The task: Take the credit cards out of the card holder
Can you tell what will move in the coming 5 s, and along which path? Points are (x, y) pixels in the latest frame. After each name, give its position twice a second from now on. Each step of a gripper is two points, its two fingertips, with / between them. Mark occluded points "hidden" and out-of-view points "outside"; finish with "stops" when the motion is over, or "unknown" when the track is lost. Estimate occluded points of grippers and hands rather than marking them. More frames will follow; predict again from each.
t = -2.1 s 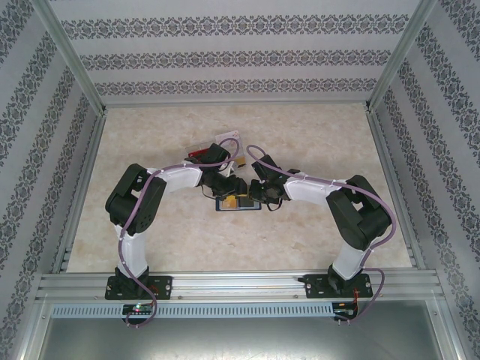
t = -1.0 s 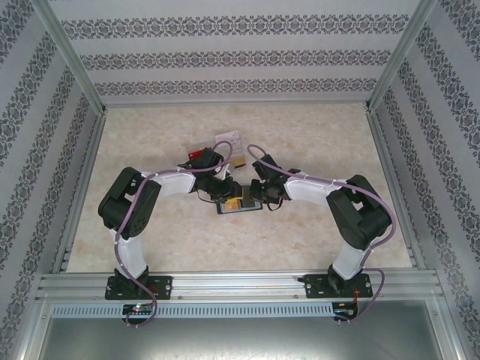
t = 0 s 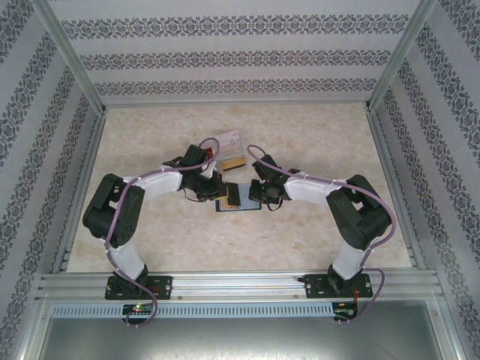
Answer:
black credit card: (233, 194) (228, 180) (226, 171) (226, 165) (225, 163) (224, 159) (222, 158) (208, 155) (202, 156) (203, 161) (205, 167)
robot's left gripper: (229, 195)/(229, 195) (222, 184)/(222, 184) (222, 174)/(222, 174) (221, 170)/(221, 169) (221, 167)/(221, 167) (220, 161)/(221, 157) (219, 154)/(219, 154) (206, 151)/(206, 151) (201, 152)/(201, 152) (210, 162)/(210, 162) (212, 166)/(212, 166)
robot's right gripper: (251, 197)/(255, 197) (234, 177)/(246, 181) (226, 165)/(232, 169) (227, 159)/(232, 162) (227, 159)/(231, 163) (225, 156)/(226, 157) (224, 156)/(226, 159) (235, 165)/(248, 175) (252, 167)/(271, 177) (257, 168)/(276, 179) (258, 167)/(276, 178)

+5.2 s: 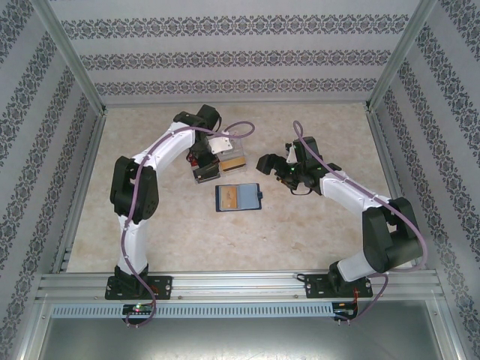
robot's left gripper: (211, 165)/(211, 165) (211, 165)/(211, 165) (210, 159)/(212, 164) (198, 141)/(213, 155) (174, 167)/(201, 170) (188, 184)/(213, 181) (206, 190)/(224, 185) (220, 194)/(227, 192) (221, 197)/(225, 195) stops
robot's right gripper: (258, 167)/(276, 178) (258, 167)/(276, 178) (258, 168)/(276, 178) (245, 176)/(259, 181) (231, 189)/(238, 191) (232, 192)/(238, 193) (233, 196)/(238, 198) stops

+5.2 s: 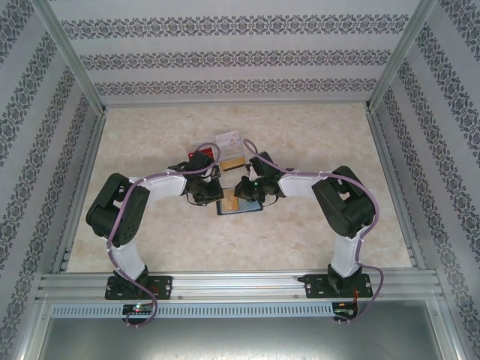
gold credit card: (230, 200) (232, 200) (233, 199) (233, 199) (233, 197) (236, 189) (239, 181) (241, 174) (240, 173) (235, 166) (236, 158)
robot's left gripper: (222, 198)/(224, 197) (221, 197)/(224, 196) (225, 198)/(226, 198) (225, 198)/(226, 198) (225, 198)/(226, 198) (224, 198)/(230, 196) (227, 184)/(241, 177) (238, 176)/(246, 169) (240, 171)/(240, 170) (230, 165)/(230, 165) (235, 159)/(235, 159)
robot's right gripper: (234, 196)/(235, 196) (238, 196)/(238, 196) (238, 195)/(238, 195) (236, 194)/(239, 195) (236, 195)/(237, 195) (249, 192)/(250, 192) (253, 181)/(253, 181) (249, 169)/(249, 169) (250, 168)/(251, 169) (259, 172)/(270, 183) (271, 176)/(287, 188)

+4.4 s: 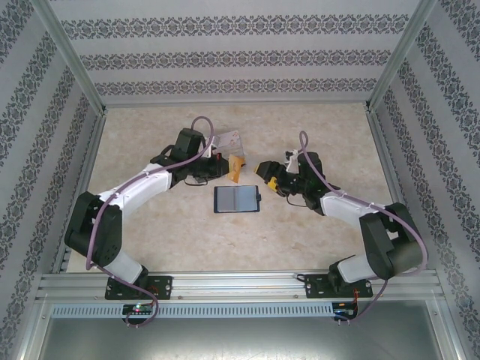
robot's left gripper: (232, 169)/(232, 169) (234, 157)/(234, 158) (235, 159)/(235, 159) (234, 158)/(234, 158) (231, 156)/(233, 161) (216, 139)/(229, 153) (173, 158)/(200, 162) (164, 176)/(190, 170) (173, 183)/(198, 175) (199, 190)/(212, 183) (219, 199)/(226, 195)
robot's right gripper: (254, 171)/(264, 181) (270, 175)/(285, 187) (272, 175)/(288, 187) (272, 175)/(288, 188) (272, 173)/(288, 186) (264, 176)/(282, 186) (236, 194)/(248, 194) (229, 200)/(239, 199) (233, 202)/(242, 201) stops

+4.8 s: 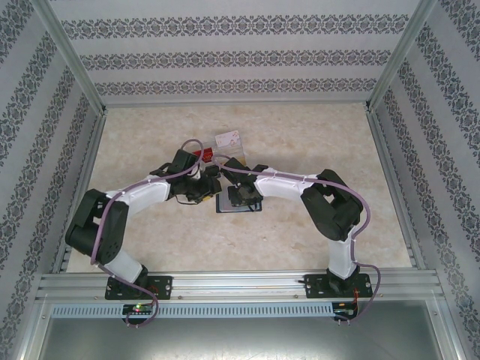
robot's left gripper: (214, 195)/(222, 190) (222, 199)/(228, 196) (227, 200)/(231, 197) (231, 198)/(235, 196) (239, 198)/(245, 194) (249, 194)/(257, 189) (221, 184)/(229, 179) (214, 192)/(223, 186) (220, 196)/(226, 192) (227, 197)/(232, 194) (226, 200)/(232, 197)
robot's right gripper: (236, 202)/(242, 201) (236, 202)/(242, 201) (236, 201)/(242, 201) (239, 199)/(246, 199) (246, 193)/(254, 194) (257, 187)/(266, 189) (238, 191)/(247, 192) (236, 203)/(245, 202) stops

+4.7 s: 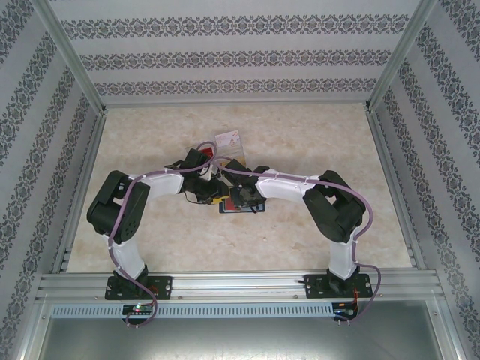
red credit card: (233, 200) (233, 199) (234, 199) (234, 199) (232, 197) (238, 197) stops
robot's left gripper: (226, 199)/(231, 196) (227, 200)/(232, 197) (228, 200)/(233, 197) (231, 200)/(233, 199) (228, 196)/(233, 194) (242, 195)/(253, 188) (232, 191)/(240, 186) (234, 198)/(240, 194) (237, 198)/(242, 194) (238, 198)/(242, 195) (241, 198)/(243, 196)
robot's right gripper: (239, 203)/(245, 202) (239, 203)/(245, 202) (239, 203)/(245, 202) (240, 202)/(247, 202) (245, 190)/(257, 191) (256, 187)/(267, 189) (252, 191)/(259, 192) (246, 194)/(252, 195) (246, 198)/(252, 199) stops

